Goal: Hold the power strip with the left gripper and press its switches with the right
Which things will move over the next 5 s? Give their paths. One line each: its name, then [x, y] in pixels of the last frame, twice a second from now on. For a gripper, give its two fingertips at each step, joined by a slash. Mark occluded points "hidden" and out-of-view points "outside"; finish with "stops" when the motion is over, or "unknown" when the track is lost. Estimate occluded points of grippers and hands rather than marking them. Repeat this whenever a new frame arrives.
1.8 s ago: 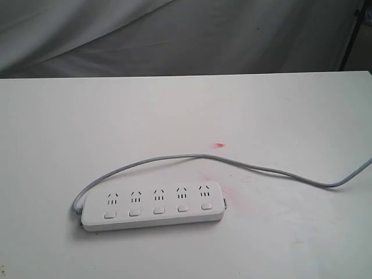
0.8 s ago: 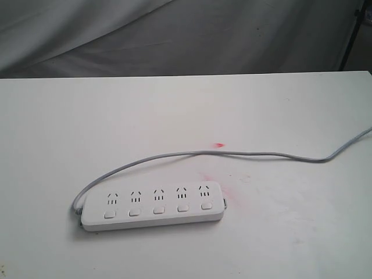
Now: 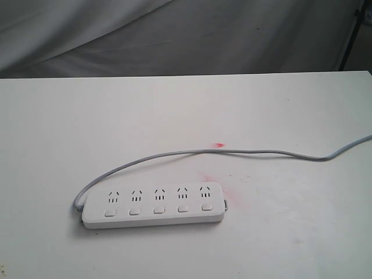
robot's left gripper: outside outside outside outside outside/[3, 164] outside/[10, 181] [45, 151]/[48, 210] [74, 170]/[73, 220] [91, 183]/[86, 230] [107, 184]/[102, 233] [107, 183]/[102, 232]

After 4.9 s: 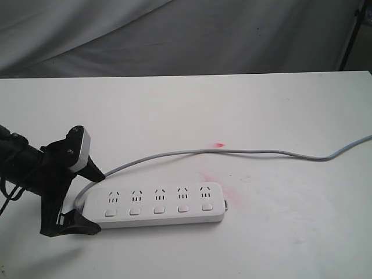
robot's left gripper: [107, 183]/[102, 232] [106, 186]/[102, 234] [107, 187]/[104, 230] [107, 191]/[104, 225] stops

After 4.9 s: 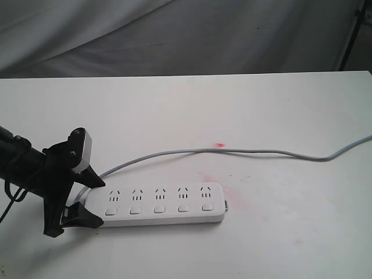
robot's right gripper: outside outside outside [216, 47]/[238, 26] [184, 77]/[210, 49] [188, 74]/[205, 48] [250, 19]/outside [174, 79]/[188, 53] [160, 134]/[180, 92] [123, 167]/[138, 118] [109, 193]/[118, 142]

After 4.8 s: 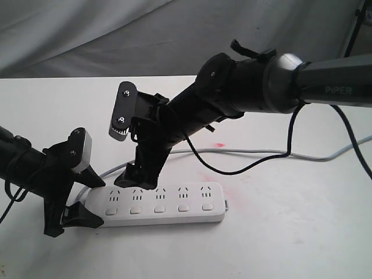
robot's right gripper: [113, 185]/[124, 134] [107, 195]/[116, 144] [101, 197]/[114, 148] [98, 206]/[111, 157] [101, 207]/[112, 158] [103, 207]/[113, 158] [100, 209]/[111, 159] [100, 211]/[112, 161] [105, 213]/[114, 162] [107, 212]/[115, 162] [110, 210]/[118, 160]

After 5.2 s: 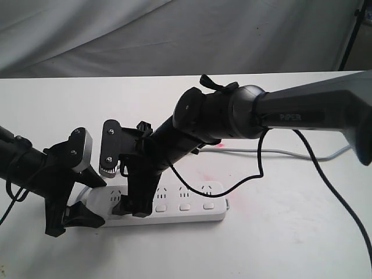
robot's right gripper: [110, 212]/[116, 160] [116, 206]/[122, 155] [125, 199]/[132, 149] [127, 204]/[134, 154] [128, 205]/[134, 156] [128, 208]/[134, 159] [131, 208]/[137, 159] [131, 210]/[134, 159] [128, 209]/[133, 157] [118, 199]/[127, 145] [140, 195]/[149, 145]

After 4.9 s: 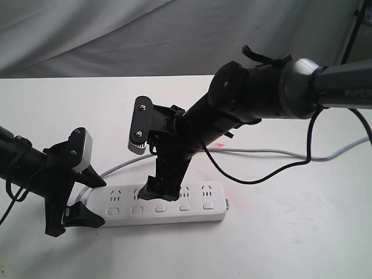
robot's right gripper: [138, 197]/[146, 146] [143, 195]/[151, 146] [148, 198]/[156, 148] [151, 205]/[158, 156] [151, 205]/[158, 156] [157, 210]/[160, 160] [156, 210]/[159, 159] [145, 198]/[152, 145] [146, 199]/[152, 146] [169, 196]/[175, 147] [174, 200]/[181, 152]

